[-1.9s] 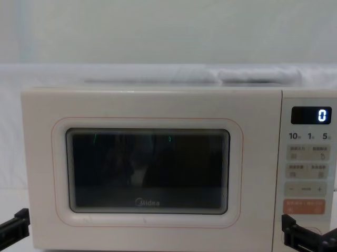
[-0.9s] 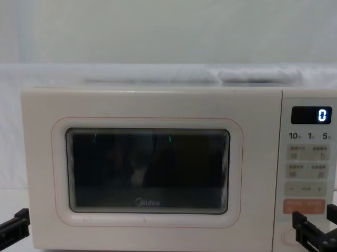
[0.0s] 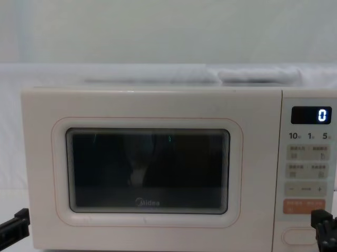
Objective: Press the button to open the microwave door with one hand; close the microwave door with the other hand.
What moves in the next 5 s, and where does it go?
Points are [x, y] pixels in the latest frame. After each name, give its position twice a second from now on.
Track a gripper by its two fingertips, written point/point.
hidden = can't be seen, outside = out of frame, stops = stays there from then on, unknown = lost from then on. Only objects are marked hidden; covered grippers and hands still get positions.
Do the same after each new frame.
right gripper: [315, 218]/[321, 217] [313, 216]/[319, 215] [307, 231]/[312, 230] [297, 239]/[303, 238] [297, 243]/[302, 242] [297, 244]/[303, 243] [306, 240]/[311, 239] [309, 238]/[314, 237] [306, 238]/[312, 237] [302, 238]/[307, 237] [297, 236]/[302, 235]

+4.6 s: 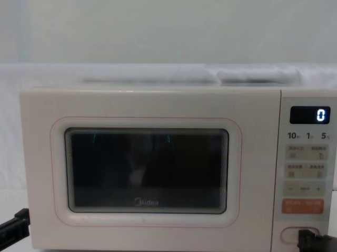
microwave door with dark window: [150, 170] [147, 170] [145, 170] [154, 176] [149, 182] [145, 184] [142, 186] stops
right gripper: [301, 237]/[306, 236] [296, 235]/[301, 234] [291, 234]/[296, 233] [289, 234]/[294, 233] [294, 235]/[300, 234] [308, 228]/[313, 227] [322, 219]/[328, 218] outside outside outside outside

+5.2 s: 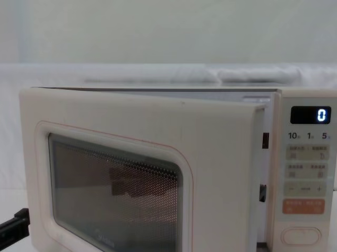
left gripper: [25, 216]/[0, 211] [25, 216]/[0, 211] [25, 216]/[0, 211] [25, 216]/[0, 211] [25, 216]/[0, 211] [25, 216]/[0, 211] [24, 216]/[0, 211] [16, 215]/[0, 212] outside outside outside

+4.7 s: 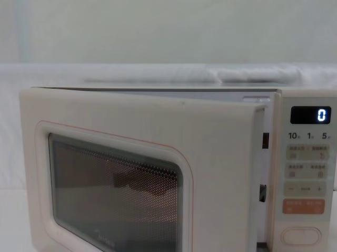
microwave door with dark window: [141, 186] [141, 186] [141, 186] [141, 186] [141, 186] [145, 184] [152, 181] [156, 177] [156, 175] [156, 173] [155, 172]
left gripper: outside outside [9, 192]/[3, 190] [69, 175]/[63, 173] [127, 157]/[121, 155] [183, 148]/[177, 145] [217, 135]/[211, 133] [213, 129]/[208, 127] [239, 114]/[234, 112] [265, 99]/[260, 98] [267, 104]/[262, 102]

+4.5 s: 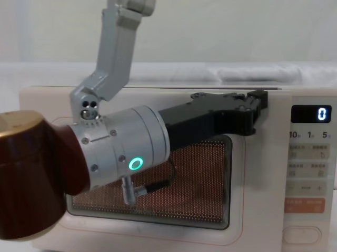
left gripper: [265, 99]/[260, 98] [267, 104]/[262, 102] [269, 109]/[265, 107] [271, 114]/[267, 111] [270, 108]/[265, 105] [268, 115]/[264, 112] [232, 137]/[226, 134] [141, 147]/[135, 145] outside outside outside

